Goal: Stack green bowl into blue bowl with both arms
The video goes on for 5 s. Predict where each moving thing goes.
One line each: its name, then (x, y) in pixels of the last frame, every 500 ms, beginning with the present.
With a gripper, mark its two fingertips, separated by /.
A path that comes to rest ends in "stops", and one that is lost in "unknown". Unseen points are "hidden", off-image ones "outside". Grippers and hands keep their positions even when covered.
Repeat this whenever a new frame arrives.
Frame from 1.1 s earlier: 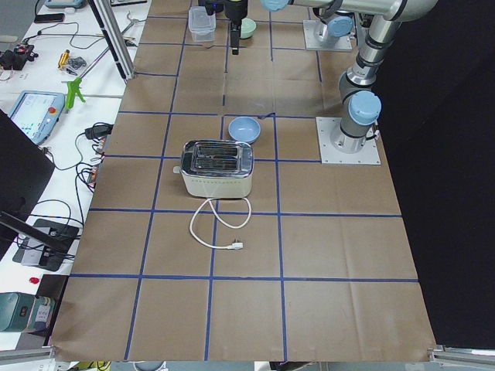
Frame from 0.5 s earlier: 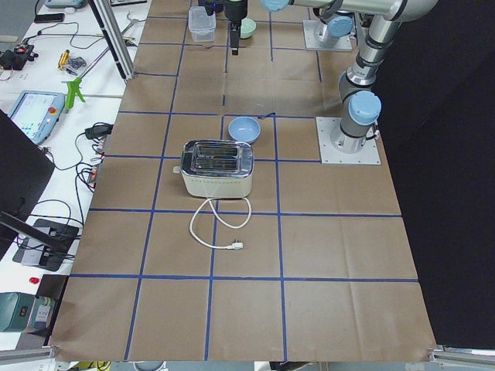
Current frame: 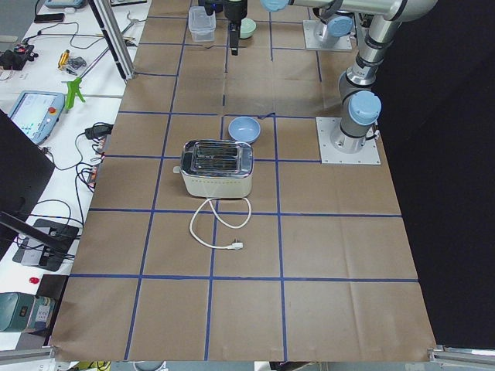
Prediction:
blue bowl: (244, 130) (244, 130) (244, 130) (244, 130) (244, 130) (240, 123) (233, 114) (228, 96) (223, 72) stops
left gripper: (234, 56)/(234, 51) (238, 79)/(238, 74) (242, 101)/(242, 97) (243, 113)/(243, 108) (244, 123)/(244, 118) (239, 117)/(239, 113) (233, 106)/(233, 103) (229, 87)/(229, 84) (227, 63)/(228, 61) stops

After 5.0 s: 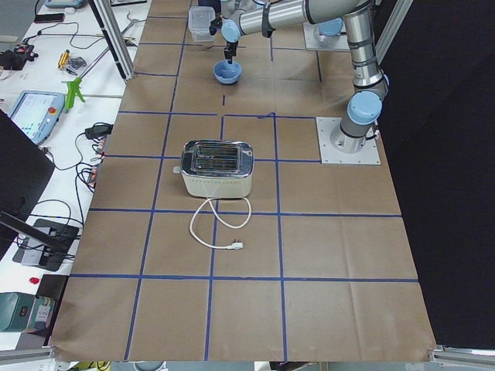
green bowl: hidden hidden hidden hidden (227, 41) (227, 50) (227, 63) (227, 65) stops
left gripper: (230, 64)/(230, 61) (232, 55)/(233, 51) (233, 48)/(235, 45) (231, 51)/(232, 47) (229, 53)/(230, 50) (229, 54)/(230, 50) (230, 53)/(230, 49) (231, 53)/(231, 49) (232, 53)/(232, 49) stops
right gripper: outside outside outside outside (227, 32)/(227, 30) (227, 42)/(227, 39) (227, 54)/(227, 51) (228, 48)/(228, 45) (230, 42)/(230, 39) (230, 36)/(230, 33) outside

